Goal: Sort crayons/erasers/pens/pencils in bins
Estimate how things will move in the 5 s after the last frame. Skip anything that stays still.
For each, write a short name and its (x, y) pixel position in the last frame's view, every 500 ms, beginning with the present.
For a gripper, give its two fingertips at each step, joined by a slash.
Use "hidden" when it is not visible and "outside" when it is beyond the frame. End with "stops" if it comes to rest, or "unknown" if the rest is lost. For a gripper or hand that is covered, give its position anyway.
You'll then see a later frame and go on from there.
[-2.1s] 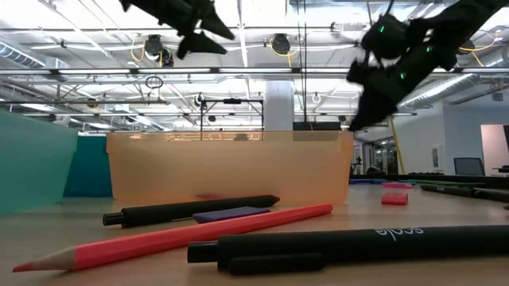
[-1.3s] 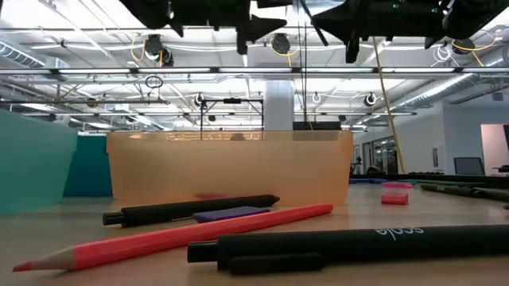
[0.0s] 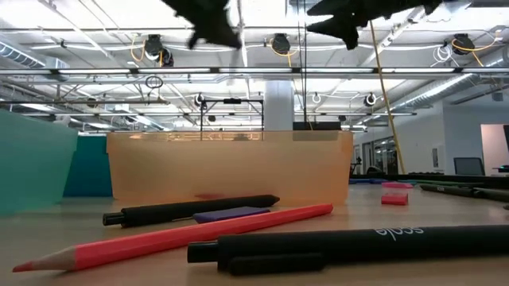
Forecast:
black pen: (237, 43) (142, 104) hidden hidden hidden hidden hidden hidden hidden hidden hidden
light blue pencil: hidden hidden hidden hidden hidden hidden hidden (299, 98) (292, 55) (282, 60) (337, 134)
robot's left gripper: (240, 48)/(240, 48) (150, 104)/(150, 104) (156, 137)/(157, 138) (126, 173)/(126, 176) (134, 152)/(130, 159) (148, 157)/(144, 161) (129, 161)/(124, 164) (192, 117)/(198, 113) (255, 48)/(262, 30) (267, 34)/(270, 17) (279, 33)/(280, 14)
robot's right gripper: (306, 16)/(307, 30) (281, 77)/(285, 82) (315, 137)/(319, 141) (322, 167)/(326, 168) (308, 179)/(310, 180) (317, 189)/(318, 189) (322, 191)/(322, 191) (302, 113)/(302, 114) (297, 41)/(297, 42) (285, 28)/(285, 29) (283, 33)/(283, 33)

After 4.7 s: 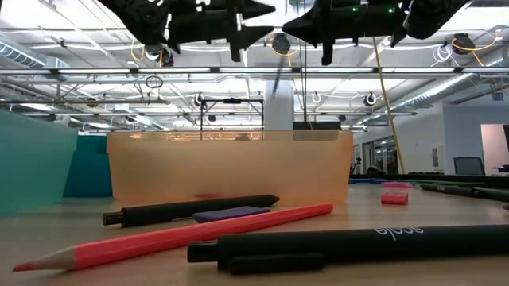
light blue pencil: (278, 78) (377, 172) (390, 178) (402, 184) (415, 191) (406, 188) (372, 171) (288, 38) (285, 22) (279, 27) (270, 34)
robot's left gripper: (274, 26)/(275, 8) (277, 39)/(279, 21) (251, 60)/(258, 47) (249, 65)/(256, 53) (246, 74)/(253, 64) (243, 68)/(249, 60) (235, 68)/(241, 58) (246, 50)/(248, 34) (286, 29)/(286, 6) (297, 24)/(297, 22) (241, 67)/(241, 66)
robot's right gripper: (283, 28)/(283, 28) (288, 64)/(288, 65) (385, 146)/(396, 150) (383, 177)/(403, 179) (395, 193)/(409, 193) (392, 188)/(393, 188) (356, 166)/(357, 167) (287, 29)/(288, 30) (286, 12)/(286, 13) (285, 11)/(285, 12) (283, 6)/(286, 20)

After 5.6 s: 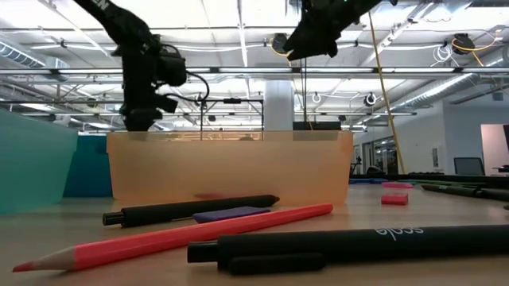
pink pencil: hidden hidden hidden hidden hidden hidden hidden (234, 41) (228, 14) (209, 37) (157, 105)
robot's left gripper: (141, 149)/(141, 149) (134, 178)/(134, 179) (137, 148)/(136, 154) (122, 118)/(128, 122) (123, 113)/(130, 115) (132, 113)/(140, 113) (163, 102)/(171, 97) (213, 46)/(215, 34) (234, 15)/(235, 5) (221, 33)/(221, 32) (139, 136)/(139, 136)
robot's right gripper: (283, 51)/(288, 59) (293, 98)/(295, 105) (264, 151)/(263, 152) (248, 183)/(247, 180) (258, 187)/(257, 186) (270, 191)/(270, 190) (261, 128)/(261, 128) (245, 41)/(245, 42) (235, 21)/(235, 22) (236, 25)/(239, 30) (243, 78)/(247, 85)

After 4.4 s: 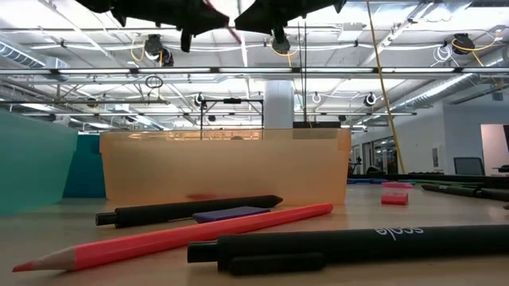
translucent orange bin: (226, 168) (226, 168) (226, 168) (230, 167) (236, 169) (231, 168) (218, 166) stops
pink pencil: (222, 20) (157, 105) hidden hidden hidden hidden hidden hidden hidden hidden hidden
black click pen: (188, 211) (188, 211) (188, 211) (188, 211) (188, 211) (185, 212) (177, 214) stops
robot's left gripper: (228, 22)/(228, 21) (152, 122)/(152, 122) (112, 169)/(112, 170) (123, 167)/(121, 171) (133, 135)/(133, 141) (134, 135)/(136, 140) (135, 135)/(137, 140) (136, 136)/(138, 141) (142, 134)/(147, 136) (150, 118)/(154, 120) (158, 117)/(163, 117)
robot's right gripper: (236, 23)/(237, 26) (246, 64)/(250, 72) (237, 147)/(240, 149) (237, 183)/(241, 181) (237, 162)/(242, 165) (257, 145)/(257, 158) (236, 159)/(241, 159) (242, 182)/(246, 182) (264, 191)/(264, 191) (272, 194)/(272, 194) (273, 174)/(273, 174)

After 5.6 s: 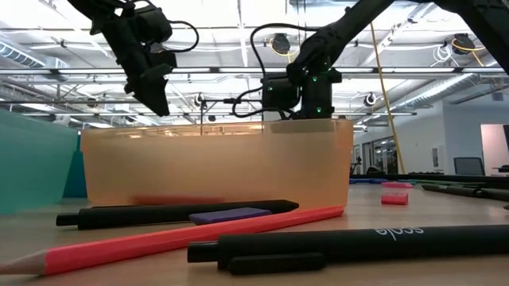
dark pencil: hidden hidden hidden hidden hidden (249, 17) (248, 17) (243, 14) (234, 27) (200, 73) hidden
robot's left gripper: (163, 115)/(168, 114) (163, 115)/(168, 114) (164, 114)/(169, 114) (165, 115)/(172, 112) (173, 111)/(178, 108) (222, 55)/(224, 45) (237, 26)/(239, 4) (244, 17)/(245, 6) (245, 17)/(246, 16) (174, 107)/(175, 107) (130, 161)/(130, 162)
robot's right gripper: (322, 187)/(321, 187) (312, 167)/(309, 168) (331, 201)/(329, 200) (327, 198)/(327, 198) (295, 128)/(295, 128) (259, 40)/(259, 41) (253, 25)/(254, 27) (248, 26)/(249, 27) (249, 29)/(250, 32) (261, 61)/(267, 70) (264, 90)/(271, 98)

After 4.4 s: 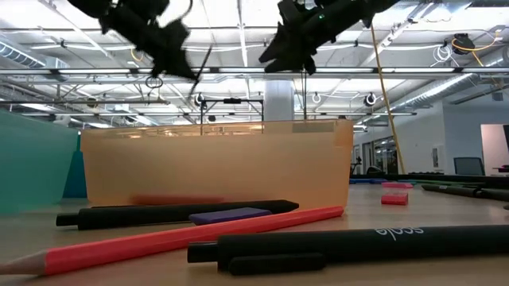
robot's left gripper: (199, 82)/(199, 81) (135, 155)/(135, 155) (131, 162)/(129, 167) (136, 133)/(135, 141) (133, 133)/(135, 140) (134, 134)/(137, 140) (148, 136)/(154, 138) (191, 111)/(199, 104) (230, 23)/(231, 4) (233, 3)/outside outside
robot's right gripper: (260, 61)/(266, 70) (264, 80)/(271, 88) (247, 136)/(256, 140) (219, 142)/(232, 144) (252, 176)/(265, 175) (255, 182)/(263, 182) (250, 158)/(252, 158) (253, 91)/(255, 92) (249, 6)/(251, 8) (247, 5)/(249, 7) (238, 1)/(240, 3)

